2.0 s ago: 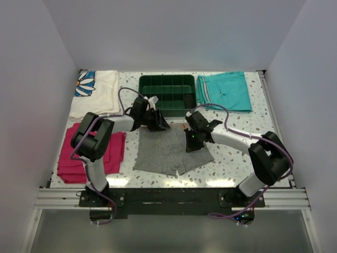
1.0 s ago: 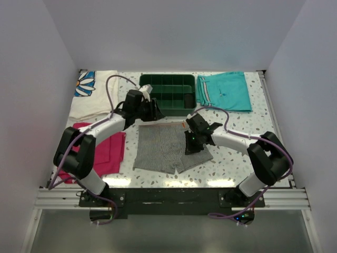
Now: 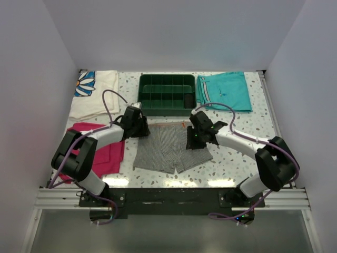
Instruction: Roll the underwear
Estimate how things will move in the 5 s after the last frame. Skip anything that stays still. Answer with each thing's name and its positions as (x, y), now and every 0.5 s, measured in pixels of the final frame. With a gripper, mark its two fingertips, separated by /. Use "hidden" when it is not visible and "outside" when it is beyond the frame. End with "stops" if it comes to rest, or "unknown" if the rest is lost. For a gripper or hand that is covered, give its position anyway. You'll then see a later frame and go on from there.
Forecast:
robot's left gripper: (142, 134)/(149, 132) (139, 131)/(155, 129) (152, 125)/(167, 125) (177, 127)/(191, 128) (188, 125)/(200, 127) (192, 125)/(203, 127) (191, 126)/(203, 128) (193, 132)/(205, 135) (194, 130)/(206, 133) (194, 128)/(207, 132) (192, 127)/(205, 131)
robot's right gripper: (187, 148)/(191, 148) (200, 135)/(209, 137) (205, 139)/(215, 142) (201, 147)/(203, 148) (199, 146)/(201, 147) (200, 149)/(201, 150) (200, 152)/(202, 153) (202, 154)/(203, 155) (203, 157)/(204, 158) (203, 158)/(205, 158) (203, 148)/(208, 150)

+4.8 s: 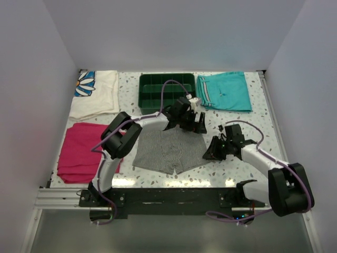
robot's left gripper: (194, 128)/(206, 132) (193, 123)/(206, 126) (188, 121)/(202, 122) (190, 122)/(204, 124) (193, 122)/(204, 124) (196, 124)/(205, 125) stops
robot's right gripper: (203, 157)/(205, 158) (205, 147)/(215, 150) (209, 151)/(223, 155) (209, 150)/(221, 155) (210, 154)/(219, 157) (209, 156)/(217, 159) (207, 157)/(214, 160) (206, 156)/(212, 159) (206, 158)/(210, 159) (207, 160)/(207, 160) (207, 160)/(207, 160)

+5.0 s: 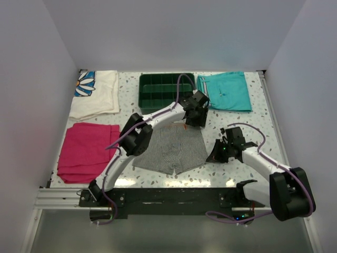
grey striped underwear: (172, 148) (172, 148) (172, 148) (172, 148) (172, 147) (172, 147) (170, 145) (168, 144) (165, 144) (163, 143) (162, 143)
robot's left gripper: (196, 126)/(205, 127) (198, 124)/(206, 125) (196, 124)/(204, 125) (197, 125)/(201, 126) (199, 125)/(199, 125) (200, 122)/(200, 122) (197, 116)/(197, 116) (181, 114)/(181, 114) (166, 116)/(166, 116) (159, 116)/(159, 116) (152, 119)/(152, 119)
robot's right gripper: (207, 160)/(207, 160) (207, 159)/(207, 159) (207, 159)/(208, 159) (207, 159)/(208, 159) (207, 159)/(207, 159) (206, 157)/(206, 157) (197, 156)/(197, 156) (182, 156)/(182, 156) (167, 155)/(167, 155) (155, 155)/(155, 155) (149, 155)/(149, 155)

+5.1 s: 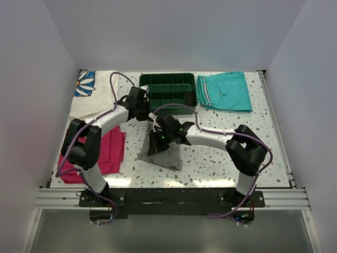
robot's left gripper: (152, 119)/(152, 119) (149, 120)/(149, 120) (143, 121)/(152, 120) (139, 116)/(152, 114) (136, 136)/(148, 134) (138, 139)/(150, 137) (140, 147)/(151, 145) (141, 146)/(149, 145) (140, 154)/(148, 154) (144, 154)/(144, 154) (141, 149)/(141, 149)
robot's right gripper: (149, 155)/(149, 155) (144, 151)/(144, 151) (140, 152)/(144, 151) (159, 144)/(165, 142) (177, 149)/(183, 148) (174, 153)/(179, 153) (176, 161)/(182, 161) (174, 160)/(180, 160) stops

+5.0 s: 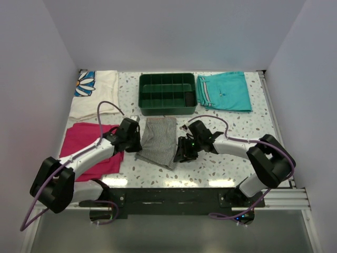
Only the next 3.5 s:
grey striped underwear: (159, 143) (158, 143) (159, 143) (166, 144) (169, 146) stops
robot's left gripper: (141, 149)/(141, 149) (139, 153)/(139, 153) (140, 154)/(140, 154) (153, 160)/(153, 160) (147, 158)/(156, 157) (144, 146)/(155, 144) (151, 130)/(160, 128) (152, 128)/(160, 127)
robot's right gripper: (174, 161)/(179, 161) (171, 162)/(176, 163) (176, 163)/(176, 163) (189, 164)/(189, 164) (186, 155)/(190, 155) (174, 154)/(177, 154) (170, 157)/(172, 157) (170, 158)/(172, 158)

